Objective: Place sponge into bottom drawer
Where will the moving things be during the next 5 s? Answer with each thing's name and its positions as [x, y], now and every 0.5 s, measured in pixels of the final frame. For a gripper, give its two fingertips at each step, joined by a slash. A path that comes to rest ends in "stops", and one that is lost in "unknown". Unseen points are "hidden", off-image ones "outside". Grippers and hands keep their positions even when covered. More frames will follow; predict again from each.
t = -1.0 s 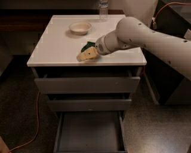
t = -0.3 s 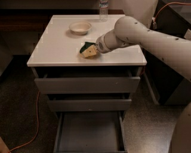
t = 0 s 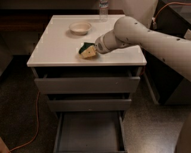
green sponge: [87, 50] [85, 54] [80, 62] [79, 74] [79, 86] [81, 94] [83, 99] [84, 105] [84, 106] [89, 109] [95, 112]
robot gripper: [81, 56]/[83, 51] [79, 62]/[81, 56] [74, 73]/[77, 65] [75, 86]/[77, 77] [76, 98]/[77, 89] [79, 105]/[79, 96] [81, 110]/[81, 102] [82, 116]/[82, 108] [82, 116]/[82, 108] [87, 119]/[87, 112] [94, 121]/[94, 114]

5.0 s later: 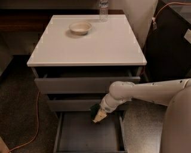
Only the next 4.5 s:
green sponge: [95, 112] [98, 116] [100, 119] [101, 121] [101, 122] [100, 126] [97, 129] [95, 132] [93, 133] [94, 134]
robot gripper: [94, 121]/[94, 114] [98, 125]/[96, 118] [101, 128]/[98, 121] [102, 130]/[99, 123] [103, 131]/[99, 124] [102, 135]/[98, 128] [100, 138]/[96, 131] [98, 140]/[94, 133] [96, 141]/[92, 134] [97, 142]/[94, 134]

